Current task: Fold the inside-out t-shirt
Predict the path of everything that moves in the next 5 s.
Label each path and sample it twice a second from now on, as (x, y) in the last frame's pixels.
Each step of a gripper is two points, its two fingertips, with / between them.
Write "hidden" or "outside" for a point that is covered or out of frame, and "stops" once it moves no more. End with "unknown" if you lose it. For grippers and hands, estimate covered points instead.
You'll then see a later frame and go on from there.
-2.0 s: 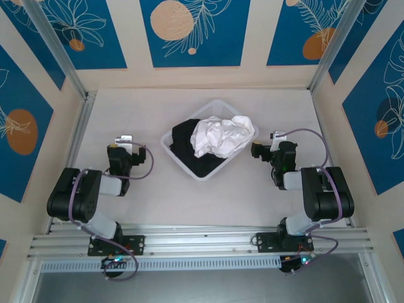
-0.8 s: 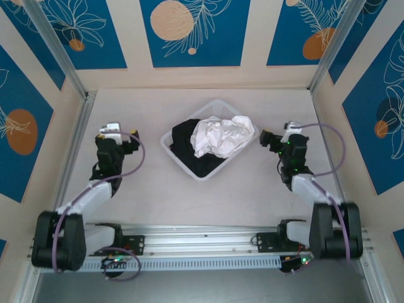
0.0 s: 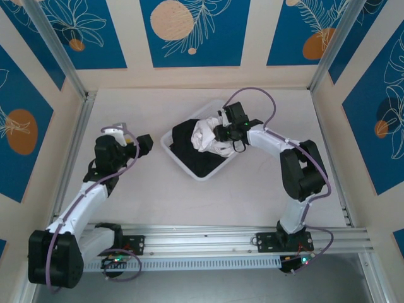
white t-shirt: (220, 136) (218, 104) (237, 103) (243, 98) (205, 122) (167, 146) stops
white plastic basket: (210, 140) (210, 140) (233, 133) (262, 124) (263, 123) (264, 121) (279, 117) (294, 114) (309, 110) stops
black garment: (197, 148) (197, 148) (224, 142) (258, 133) (258, 132) (257, 131) (274, 127) (290, 124) (307, 120) stops
robot's left gripper: (130, 140)/(149, 136) (155, 155)/(168, 149) (214, 151)/(225, 147) (195, 150)/(207, 150) (136, 149)/(157, 147) (140, 156)/(161, 155) (140, 157)/(161, 156) (142, 157)/(162, 156) (141, 159)/(161, 157) (137, 160)/(152, 156) (154, 158)/(161, 157)
robot's right gripper: (216, 133)/(222, 132) (233, 94)/(235, 93) (249, 88)/(251, 88) (233, 75)/(235, 74) (193, 115)/(209, 109) (219, 114)/(236, 111) (237, 117)/(246, 116) (267, 120)/(272, 119) (272, 110)/(286, 107) (208, 120)/(222, 113) (170, 145)/(179, 142)

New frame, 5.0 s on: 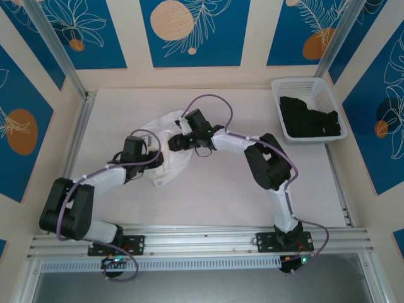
white t-shirt: (167, 146) (180, 144) (194, 141) (197, 143) (195, 147) (191, 144) (202, 123) (219, 145) (209, 161) (203, 166) (203, 166)
robot's left gripper: (154, 158)/(161, 157) (157, 148)/(157, 148) (156, 115)/(156, 115) (166, 119)/(166, 119) (154, 123)/(154, 123) (144, 112)/(144, 112) (107, 65)/(107, 65) (117, 83)/(117, 83) (129, 138)/(139, 134) (168, 159)/(179, 159) (170, 157)/(176, 157)
robot's right gripper: (170, 145)/(180, 143) (180, 137)/(180, 136) (198, 103)/(198, 103) (206, 111)/(206, 111) (217, 154)/(229, 152) (229, 139)/(230, 139) (247, 79)/(248, 79) (218, 93)/(219, 93) (182, 154)/(190, 151) (212, 169)/(220, 167) (210, 167)/(219, 165)

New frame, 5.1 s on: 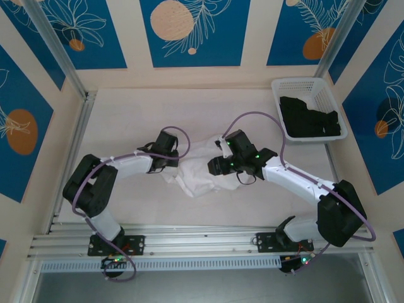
white t-shirt: (203, 166) (203, 165) (203, 165) (208, 161) (214, 156) (211, 156) (211, 153) (209, 147) (207, 154) (205, 157) (205, 157)
robot's left gripper: (171, 157)/(175, 157) (166, 147)/(166, 147) (164, 151)/(164, 151) (161, 160)/(161, 160) (157, 149)/(157, 149) (154, 152)/(154, 152) (153, 151)/(153, 151) (124, 113)/(124, 113) (137, 149)/(137, 149) (141, 171)/(141, 171) (142, 170)/(142, 170)
robot's right gripper: (210, 167)/(219, 165) (218, 178)/(233, 172) (226, 179)/(243, 177) (232, 153)/(232, 153) (216, 114)/(224, 113) (225, 156)/(240, 153) (239, 167)/(241, 167) (256, 109)/(257, 109) (241, 166)/(247, 166) (198, 135)/(210, 131) (199, 125)/(208, 124)

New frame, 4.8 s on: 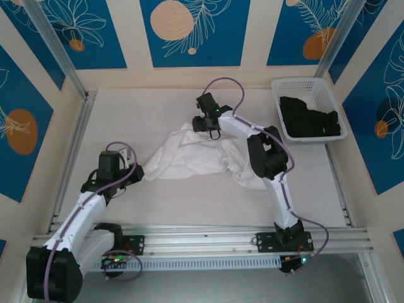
white t-shirt: (205, 157) (205, 157) (205, 157) (203, 154) (193, 140) (184, 126) (179, 128) (181, 114) (178, 82) (185, 127) (188, 148)
robot's left gripper: (142, 170)/(142, 170) (142, 169)/(142, 169) (142, 168)/(142, 168) (141, 162)/(142, 162) (133, 135)/(133, 135) (80, 49)/(80, 48) (96, 70)/(96, 70) (105, 34)/(105, 34) (82, 53)/(82, 53) (145, 172)/(145, 172) (153, 185)/(162, 183)
robot's right gripper: (197, 126)/(206, 125) (193, 126)/(201, 125) (195, 131)/(198, 131) (198, 123)/(198, 123) (213, 92)/(213, 92) (256, 49)/(256, 49) (251, 96)/(251, 96) (237, 53)/(238, 53) (253, 57)/(253, 56) (247, 156)/(247, 156) (249, 166)/(249, 166)

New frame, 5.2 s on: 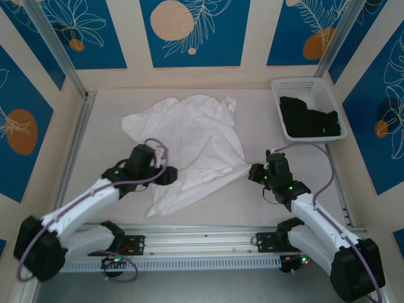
robot's left gripper: (165, 172)/(176, 173) (198, 173)/(201, 175) (200, 164)/(200, 164) (196, 170)/(196, 170) (193, 172)/(193, 172) (194, 170)/(194, 170) (189, 170)/(192, 171) (192, 164)/(203, 172) (204, 162)/(204, 162) (193, 153)/(194, 153) (194, 147)/(194, 147)
robot's right gripper: (253, 168)/(253, 168) (254, 169)/(262, 172) (224, 174)/(234, 172) (209, 168)/(214, 167) (211, 165)/(214, 164) (209, 175)/(217, 175) (207, 162)/(207, 162) (209, 158)/(209, 158) (213, 158)/(222, 157) (197, 183)/(205, 175) (192, 171)/(199, 165)

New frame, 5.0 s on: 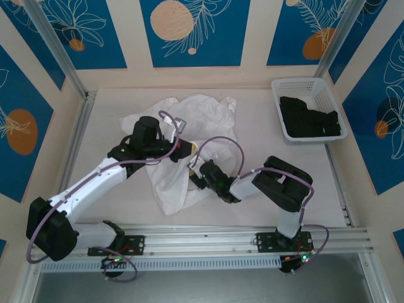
white t-shirt: (186, 149) (186, 146) (187, 146) (187, 145) (187, 143) (179, 140) (177, 138) (183, 143) (186, 153) (188, 153) (192, 159)
robot's left gripper: (194, 147)/(194, 147) (198, 144)/(198, 144) (206, 133)/(206, 133) (197, 131)/(197, 131) (206, 133)/(206, 133) (206, 128)/(206, 129) (200, 118)/(200, 118) (158, 108)/(158, 108) (135, 123)/(135, 123) (147, 142)/(147, 142) (143, 157)/(152, 153)
robot's right gripper: (192, 172)/(199, 165) (186, 163)/(196, 155) (182, 159)/(193, 150) (182, 172)/(192, 161) (183, 157)/(195, 148) (183, 157)/(197, 147) (184, 156)/(196, 149) (198, 159)/(198, 159) (195, 158)/(195, 158) (186, 136)/(187, 136) (194, 135)/(194, 135)

